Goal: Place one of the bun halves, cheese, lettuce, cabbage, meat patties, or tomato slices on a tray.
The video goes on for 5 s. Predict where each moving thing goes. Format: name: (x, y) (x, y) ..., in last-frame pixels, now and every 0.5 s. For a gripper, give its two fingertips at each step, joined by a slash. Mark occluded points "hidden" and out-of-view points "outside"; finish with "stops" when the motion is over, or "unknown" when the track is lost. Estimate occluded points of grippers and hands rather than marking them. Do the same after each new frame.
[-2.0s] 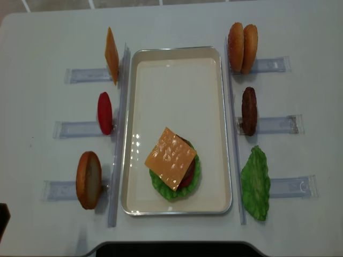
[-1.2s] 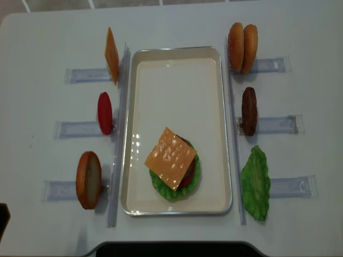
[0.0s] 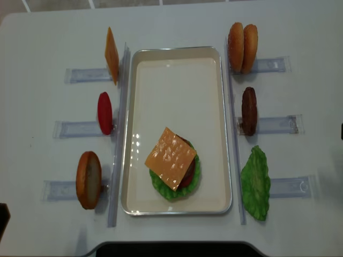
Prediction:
right black gripper: outside (329, 57)/(342, 56) (313, 13)/(342, 13) (307, 7)/(338, 9) (297, 5)/(327, 9) (252, 3)/(277, 6) (235, 12)/(258, 14) (231, 19)/(253, 21) (226, 27)/(248, 28) stops

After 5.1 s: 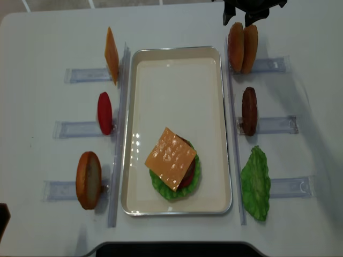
sesame top bun: (236, 47) (236, 47) (236, 47) (236, 47) (235, 48) (236, 43) (233, 31) (220, 23) (209, 41) (183, 83) (167, 123)
right black gripper: (224, 25)/(247, 26) (224, 25)/(247, 26) (225, 30)/(246, 31) (226, 38)/(246, 38) (229, 40)/(243, 37) (229, 31)/(244, 30) (226, 18)/(242, 17) (213, 8)/(230, 8) (203, 27)/(221, 27) (180, 71)/(199, 72) (166, 114)/(184, 116)

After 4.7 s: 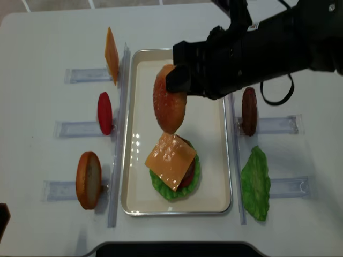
sesame top bun: (170, 99) (166, 136) (165, 145) (164, 154) (165, 152) (166, 152) (166, 152) (166, 153) (168, 152) (171, 152) (172, 152)
right black gripper: (168, 88)/(187, 90) (166, 127)/(183, 129) (164, 136)/(181, 137) (163, 143)/(179, 145) (164, 142)/(180, 144) (164, 142)/(180, 144) (165, 142)/(180, 144) (165, 143)/(181, 145) (165, 142)/(181, 146) stops

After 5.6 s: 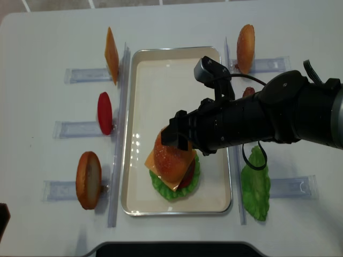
right black gripper: (163, 142)/(184, 149) (165, 140)/(185, 148) (166, 148)/(185, 155) (169, 148)/(188, 155) (171, 149)/(190, 155) (172, 146)/(190, 150) (189, 131)/(214, 128) (207, 114)/(238, 105) (242, 81)/(277, 77) (320, 54)/(340, 52) (327, 56)/(342, 55)

